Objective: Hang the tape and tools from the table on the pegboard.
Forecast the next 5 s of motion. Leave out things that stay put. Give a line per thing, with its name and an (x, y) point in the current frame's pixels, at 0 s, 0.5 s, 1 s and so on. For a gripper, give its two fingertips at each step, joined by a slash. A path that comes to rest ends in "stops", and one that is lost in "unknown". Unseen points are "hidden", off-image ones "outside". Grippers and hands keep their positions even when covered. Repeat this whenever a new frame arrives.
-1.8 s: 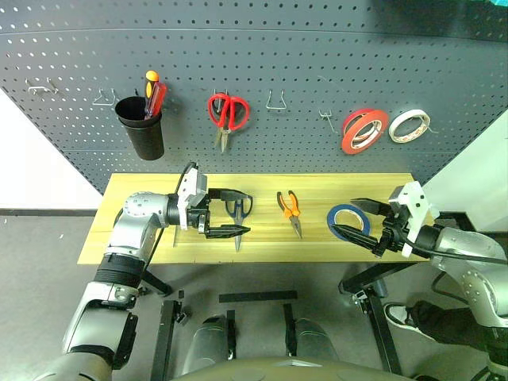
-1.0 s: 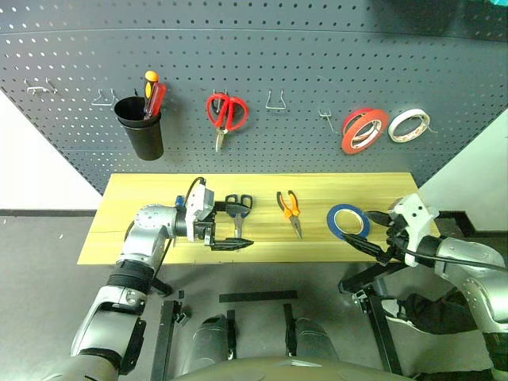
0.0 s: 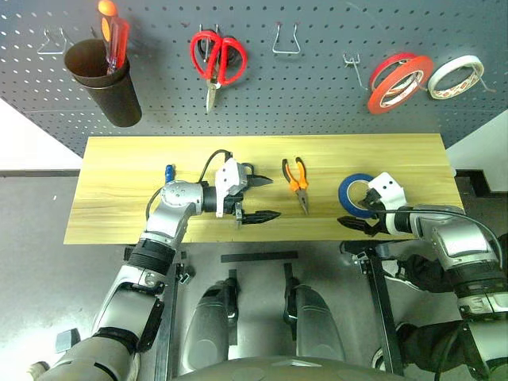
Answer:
blue tape roll: (361, 195) (361, 190) (360, 181) (369, 161) (379, 127) (352, 120) (336, 117) (332, 118) (327, 119) (330, 126) (327, 129)
orange-handled pliers: (298, 183) (298, 179) (299, 181) (299, 191) (299, 203) (294, 209) stops
blue-handled scissors: (239, 191) (238, 187) (239, 189) (242, 198) (245, 208) (241, 215) stops
blue screwdriver: (168, 192) (165, 188) (167, 189) (174, 198) (181, 207) (179, 214) stops
left gripper: (273, 181)/(281, 214) (272, 182)/(281, 215) (270, 175)/(279, 210) (266, 159)/(272, 197) (261, 129)/(268, 171) (253, 116)/(263, 152) (246, 115)/(259, 147) (245, 123)/(258, 155) (243, 130)/(257, 162) (245, 133)/(258, 165) (239, 157)/(253, 186)
right gripper: (358, 202)/(337, 220) (354, 198)/(341, 210) (353, 191)/(345, 200) (358, 174)/(348, 184) (364, 145)/(352, 159) (339, 133)/(329, 145) (325, 127)/(314, 137) (321, 128)/(310, 137) (317, 129)/(306, 137) (316, 125)/(297, 141) (317, 171)/(297, 192)

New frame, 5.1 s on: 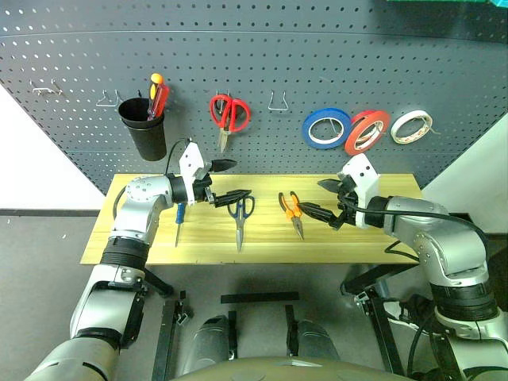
blue tape roll: (326, 129) (325, 123) (334, 102) (344, 81) (348, 73) (351, 72) (346, 84) (331, 107) (328, 116) stops
orange-handled pliers: (293, 213) (293, 210) (295, 198) (297, 186) (298, 181) (298, 180) (295, 160) (302, 87) (292, 41) (287, 31) (285, 28)
blue-handled scissors: (240, 218) (240, 215) (238, 204) (237, 193) (237, 188) (238, 188) (238, 193) (239, 204) (239, 210) stops
blue screwdriver: (179, 217) (179, 214) (173, 204) (167, 194) (165, 190) (166, 189) (168, 194) (173, 204) (175, 209) stops
left gripper: (237, 163)/(252, 191) (237, 178)/(251, 202) (234, 181)/(246, 207) (231, 185)/(242, 212) (230, 187)/(240, 214) (237, 176)/(247, 205) (238, 157)/(247, 189) (214, 124)/(227, 156) (205, 115)/(220, 146) (204, 117)/(220, 147) (205, 120)/(221, 150)
right gripper: (317, 183)/(298, 205) (317, 181)/(291, 189) (311, 176)/(289, 185) (305, 172)/(287, 181) (298, 175)/(284, 183) (300, 178)/(289, 185) (299, 160)/(287, 169) (305, 89)/(291, 99) (294, 44)/(279, 51) (288, 34)/(274, 40) (284, 31)/(271, 36)

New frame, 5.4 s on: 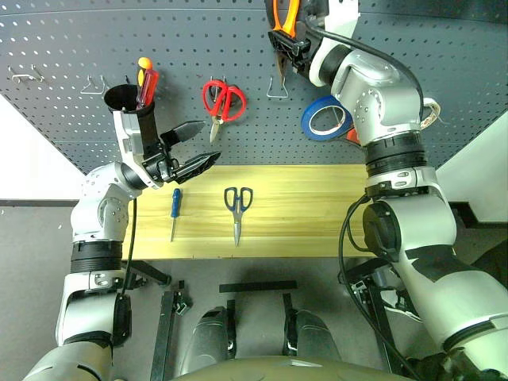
blue tape roll: (327, 117) (327, 117) (327, 117) (327, 117) (328, 117) (329, 113) (336, 99) (343, 86) (345, 82) (346, 81) (352, 83)
orange-handled pliers: (283, 25) (282, 30) (282, 64) (283, 83) (283, 83) (283, 78) (287, 60) (290, 43) (292, 39) (292, 37) (300, 37)
blue-handled scissors: (238, 212) (238, 212) (238, 212) (238, 212) (239, 211) (239, 209) (239, 202) (238, 194) (239, 191) (237, 188) (240, 177)
blue screwdriver: (175, 211) (175, 211) (175, 211) (176, 211) (176, 211) (175, 208) (173, 201) (170, 194) stops
left gripper: (206, 122)/(221, 152) (204, 121)/(220, 152) (205, 123)/(221, 153) (209, 142)/(227, 167) (214, 171)/(234, 189) (214, 199)/(240, 207) (217, 201)/(245, 210) (219, 203)/(250, 213) (227, 203)/(244, 209) (230, 200)/(237, 202) (229, 190)/(236, 192)
right gripper: (282, 29)/(268, 33) (280, 32)/(267, 36) (287, 48)/(262, 57) (298, 87)/(270, 101) (311, 141)/(290, 162) (322, 183)/(308, 210) (326, 181)/(312, 207) (330, 178)/(317, 205) (334, 177)/(321, 202) (337, 173)/(323, 200) (332, 173)/(324, 205)

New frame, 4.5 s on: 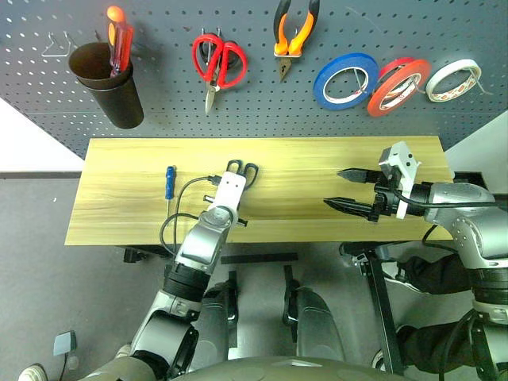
blue tape roll: (346, 81) (352, 83) (364, 98) (356, 109) (352, 112) (352, 113) (352, 113) (346, 112) (343, 111) (349, 101) (361, 85)
orange-handled pliers: (292, 37) (300, 37) (317, 55) (312, 68) (308, 72) (307, 74) (307, 74) (301, 74) (298, 73) (303, 61) (313, 40)
blue-handled scissors: (237, 188) (240, 177) (236, 152) (229, 97) (242, 107) (245, 106) (242, 109) (237, 113) (236, 112) (237, 102) (237, 82)
blue screwdriver: (170, 191) (172, 190) (185, 195) (186, 202) (185, 203) (185, 203) (185, 203) (183, 205) (181, 205) (181, 198) (180, 186)
left gripper: (230, 200)/(237, 202) (229, 190)/(236, 192) (222, 167)/(231, 172) (217, 121)/(228, 129) (229, 130)/(239, 137) (231, 128)/(240, 133) (228, 126)/(240, 133) (206, 128)/(229, 140) (180, 153)/(208, 164) (164, 180)/(191, 187) (165, 181)/(187, 186)
right gripper: (337, 173)/(323, 200) (332, 173)/(324, 205) (334, 142)/(328, 183) (336, 128)/(329, 168) (346, 126)/(335, 166) (349, 126)/(337, 166) (351, 128)/(337, 167) (345, 147)/(331, 182) (318, 165)/(307, 196) (297, 170)/(288, 199) (294, 163)/(286, 193)

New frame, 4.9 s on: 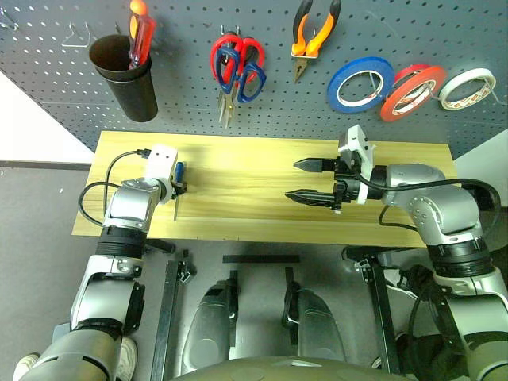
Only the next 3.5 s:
blue tape roll: (360, 85) (363, 85) (366, 84) (366, 94) (359, 112) (354, 122) (351, 124) (348, 122)
orange-handled pliers: (312, 40) (315, 39) (319, 38) (320, 48) (316, 70) (313, 85) (310, 87) (306, 86)
blue-handled scissors: (237, 83) (239, 81) (242, 79) (245, 88) (248, 105) (251, 114) (250, 116) (246, 116)
blue screwdriver: (178, 187) (187, 182) (196, 177) (200, 142) (171, 72) (146, 30) (149, 47) (156, 91)
left gripper: (162, 182)/(186, 187) (176, 178)/(194, 183) (191, 174)/(202, 179) (198, 141)/(207, 146) (166, 71)/(179, 74) (138, 25)/(155, 26) (135, 30)/(156, 32) (133, 44)/(168, 53)
right gripper: (293, 164)/(285, 194) (297, 159)/(289, 190) (300, 153)/(292, 186) (310, 138)/(302, 176) (321, 94)/(310, 137) (325, 65)/(313, 109) (329, 70)/(315, 112) (338, 75)/(322, 117)

